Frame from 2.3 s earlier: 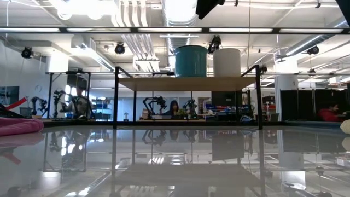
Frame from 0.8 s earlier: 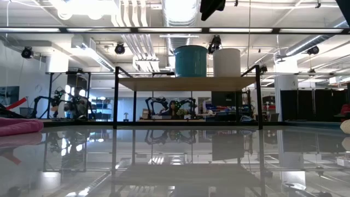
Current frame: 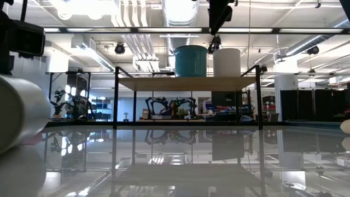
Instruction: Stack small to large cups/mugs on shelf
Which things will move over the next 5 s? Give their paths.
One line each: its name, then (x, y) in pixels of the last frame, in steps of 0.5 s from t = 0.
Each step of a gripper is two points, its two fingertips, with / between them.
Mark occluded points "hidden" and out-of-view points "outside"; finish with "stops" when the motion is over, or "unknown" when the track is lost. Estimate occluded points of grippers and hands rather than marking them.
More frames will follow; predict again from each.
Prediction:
tall grey cup: (10, 114) (17, 114) (17, 113) (4, 113) (1, 108) (1, 108) (0, 107) (0, 101) (1, 96) (22, 68) (75, 34)
robot's left gripper: (1, 61)/(2, 52) (29, 72)/(29, 62) (26, 73)/(26, 62) outside outside outside outside (5, 29)/(4, 27) outside outside outside
robot's right gripper: (211, 29)/(212, 35) (211, 31)/(212, 37) (210, 34)/(212, 39) (210, 34)/(212, 39) (216, 32)/(219, 38) (214, 23)/(214, 23) outside outside outside outside (8, 22)/(8, 22)

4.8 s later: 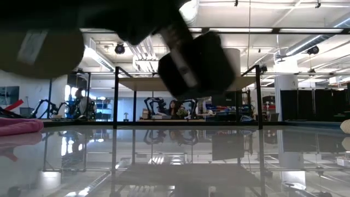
tall grey cup: (39, 47) (98, 28) (124, 24) (134, 29) (139, 38) (144, 48) (148, 57) stops
robot's left gripper: outside outside outside outside (143, 25)/(143, 25) (148, 36)/(148, 36) (149, 39)/(149, 39) (149, 38)/(149, 36) (150, 35)/(150, 33) (150, 21)/(150, 19) outside
robot's right gripper: outside (34, 37)/(34, 37) (66, 32)/(66, 32) outside outside outside outside outside outside outside (208, 23)/(208, 23)

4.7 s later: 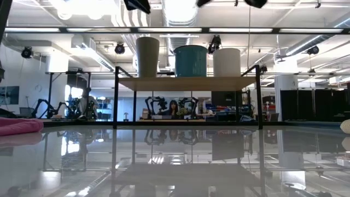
robot's left gripper: (148, 14)/(148, 11) outside outside outside outside outside outside outside (74, 13)/(70, 6) (77, 72)/(79, 67) (75, 85)/(77, 82)
robot's right gripper: (195, 7)/(195, 7) (207, 36)/(207, 36) (204, 50)/(204, 50) (197, 53)/(197, 53) (199, 24)/(199, 24) outside outside outside outside (300, 0)/(300, 0) (295, 39)/(294, 39)

